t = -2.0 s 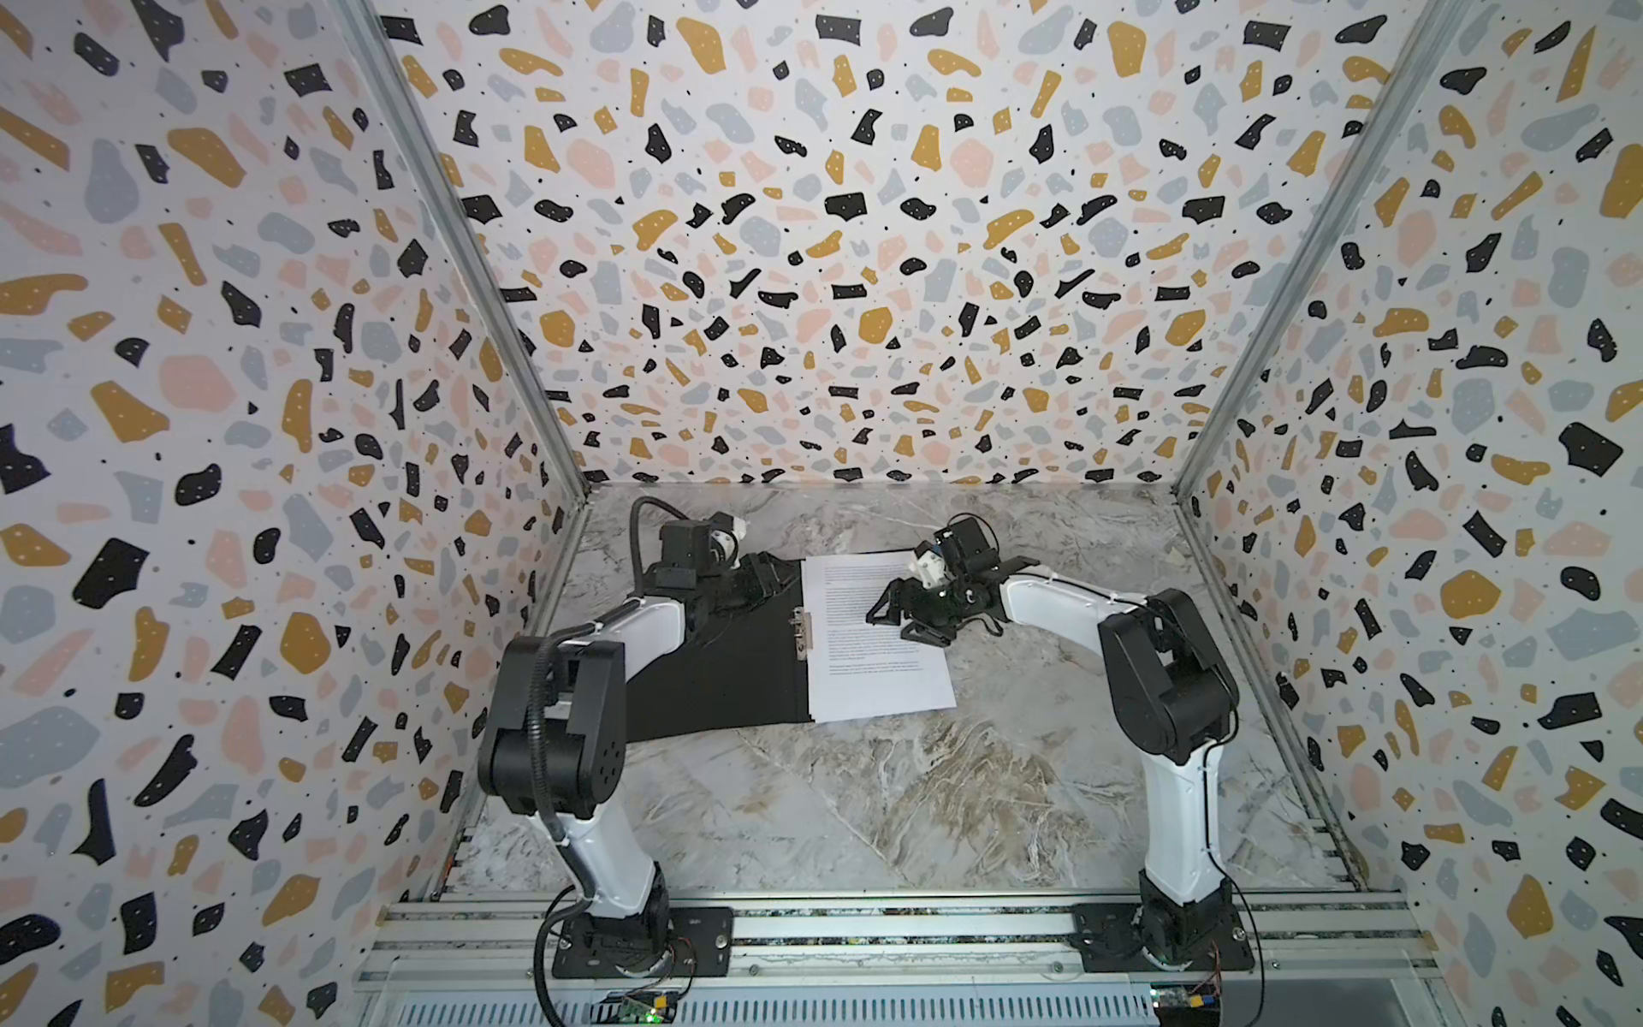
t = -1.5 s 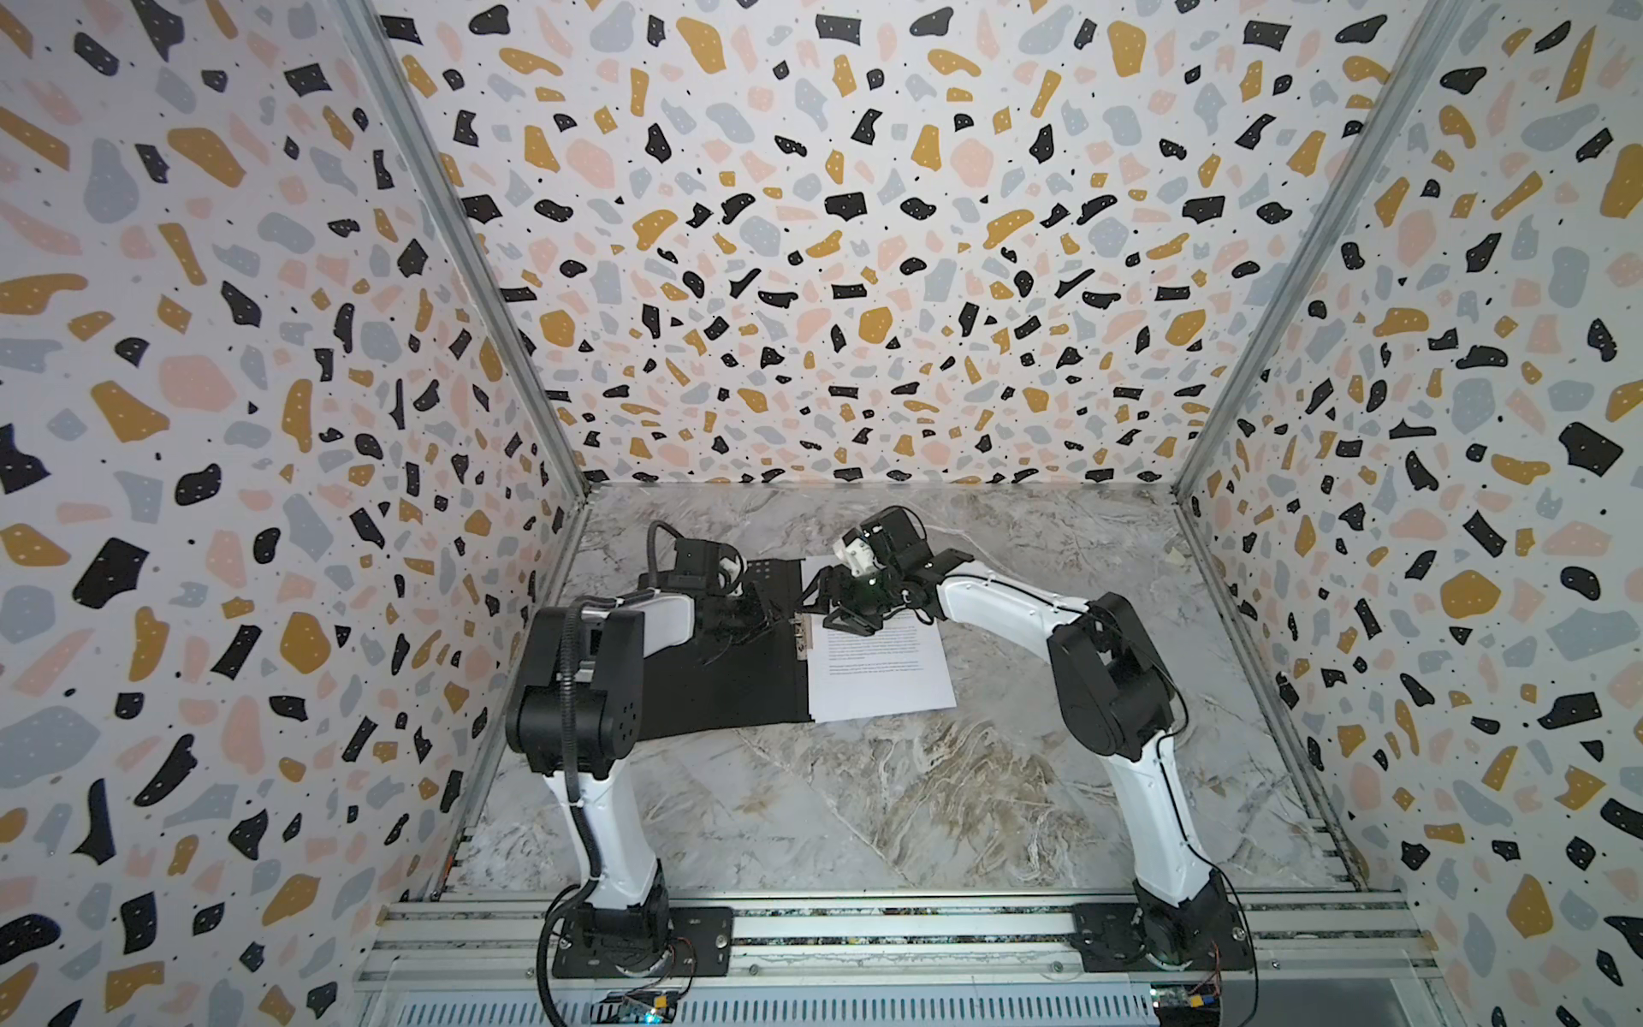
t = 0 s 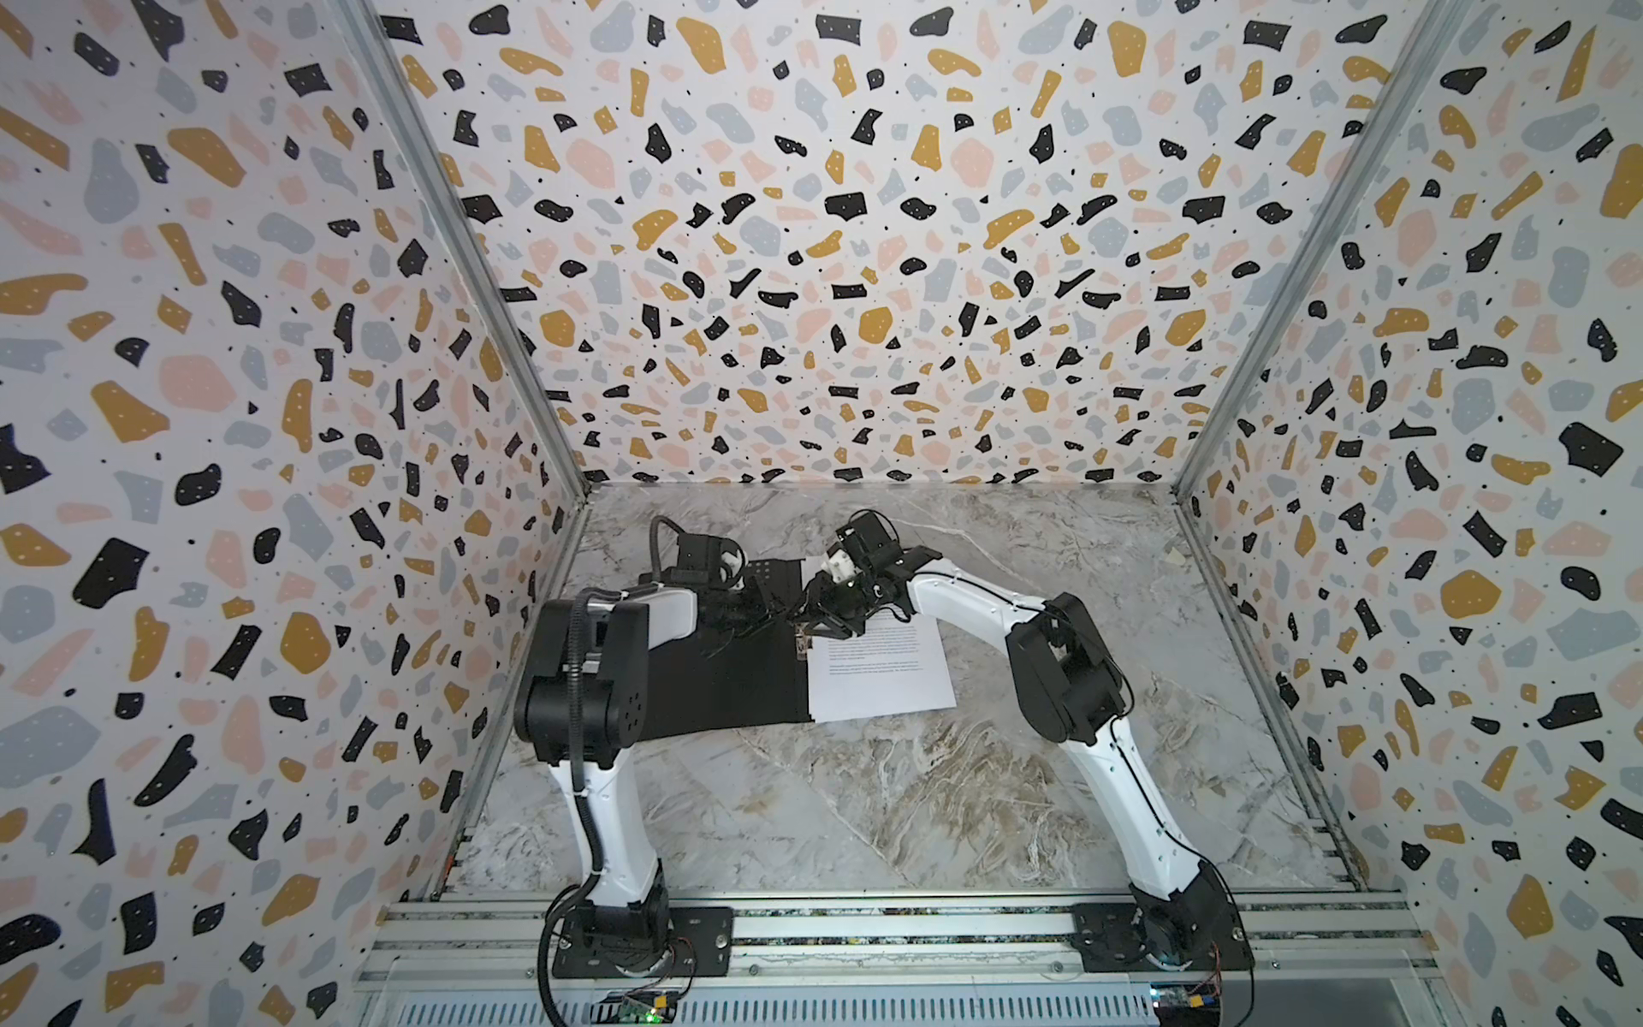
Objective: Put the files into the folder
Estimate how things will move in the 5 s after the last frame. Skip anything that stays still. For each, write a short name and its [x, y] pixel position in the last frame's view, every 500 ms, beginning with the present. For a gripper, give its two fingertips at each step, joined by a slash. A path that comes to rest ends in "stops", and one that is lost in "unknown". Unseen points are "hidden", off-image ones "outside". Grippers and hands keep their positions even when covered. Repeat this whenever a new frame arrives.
robot's right gripper: [785, 618]/[801, 630] [789, 629]/[794, 632] [800, 647]/[801, 648] [801, 647]/[802, 648] [803, 649]/[804, 649] [804, 648]/[805, 649] [800, 634]/[810, 641] [793, 625]/[804, 633] [784, 627]/[793, 634] [784, 635]/[792, 640] [794, 655]/[797, 657]

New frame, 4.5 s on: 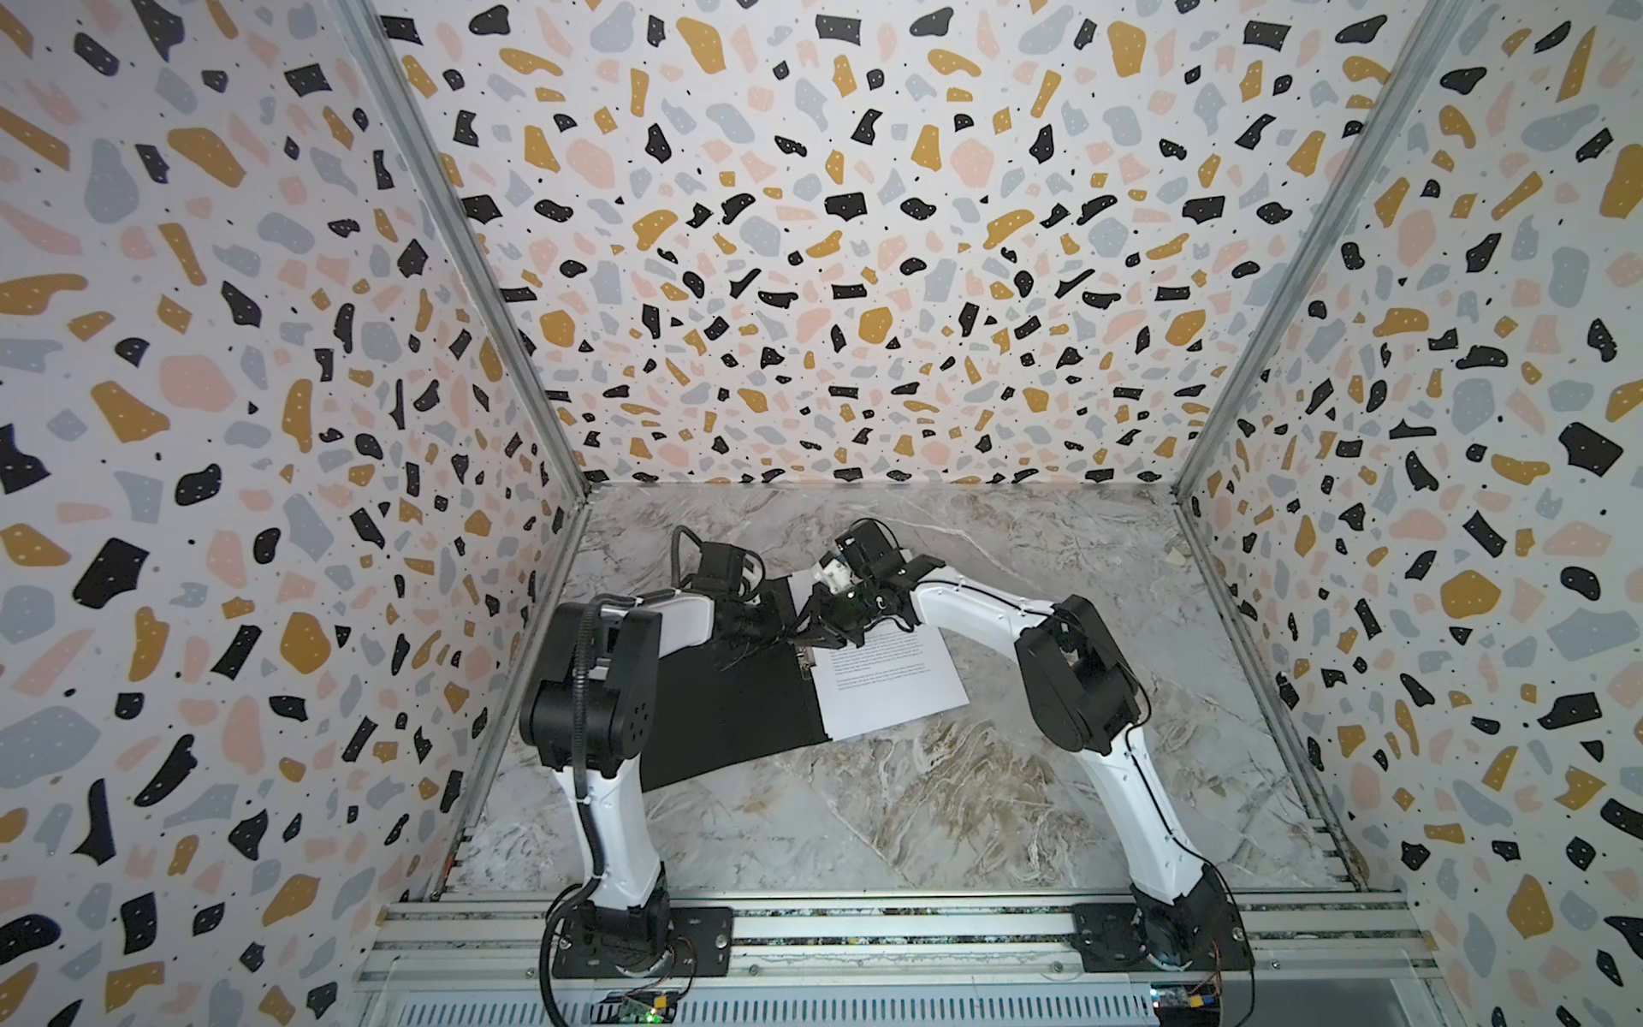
orange folder with black lining: [791, 662] [791, 660] [791, 660] [792, 659] [793, 658] [793, 657] [793, 657] [793, 657] [797, 653] [813, 637] [844, 619]
robot's left gripper: [791, 630]/[791, 630] [792, 629]/[792, 629] [793, 629]/[793, 629] [793, 629]/[794, 629] [795, 628]/[796, 628] [793, 622]/[798, 619] [759, 596]/[797, 579] [609, 692]/[665, 661] [643, 678]/[693, 651] [663, 655]/[703, 624] [760, 555]/[793, 539]
robot's right gripper: [784, 635]/[792, 640] [794, 655]/[797, 657] [802, 661]/[802, 661] [804, 665]/[804, 665] [802, 665]/[803, 665] [793, 659]/[810, 666] [867, 606]/[900, 619] [952, 624]/[988, 636] [929, 635]/[959, 643] stops

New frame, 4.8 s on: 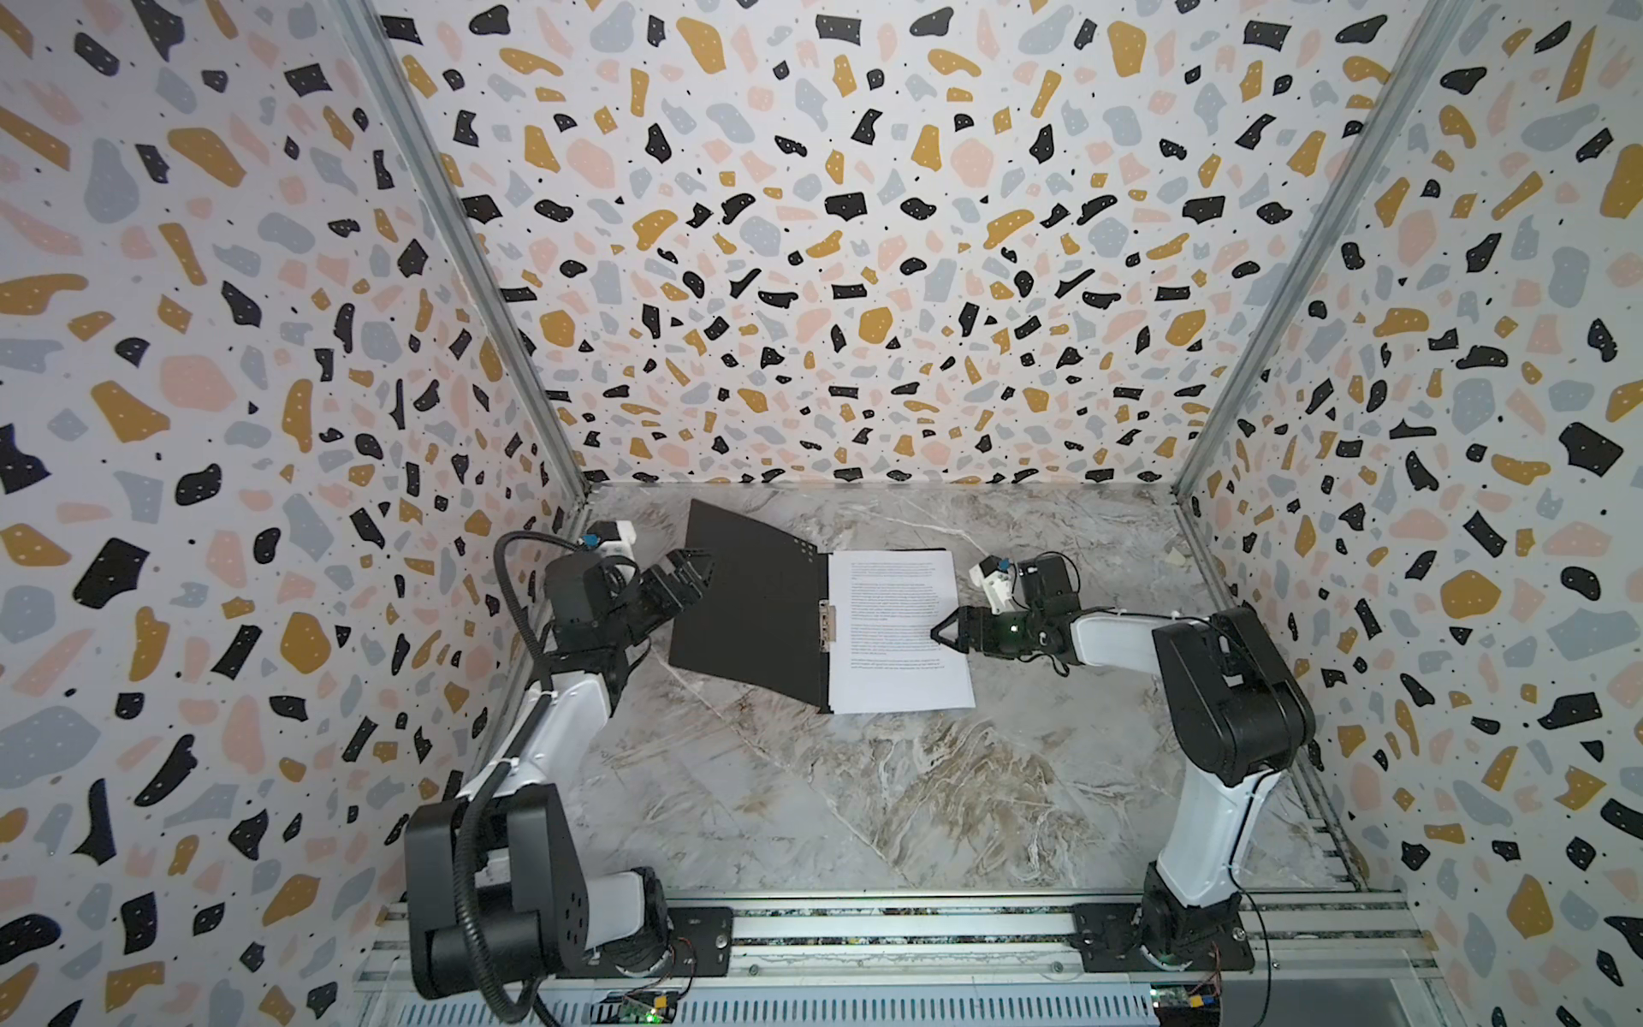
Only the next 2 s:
orange folder with black lining: [824, 621] [868, 616] [872, 628] stops
robot's left gripper: [684, 585]/[720, 560] [872, 553]/[906, 544] [829, 560]/[880, 553] [612, 659]/[679, 634] [591, 668]/[655, 640]
robot's right gripper: [932, 637]/[960, 644] [926, 645]/[954, 652] [1017, 633]/[1062, 647] [1081, 663]/[1145, 667] [1077, 639]/[1139, 639]

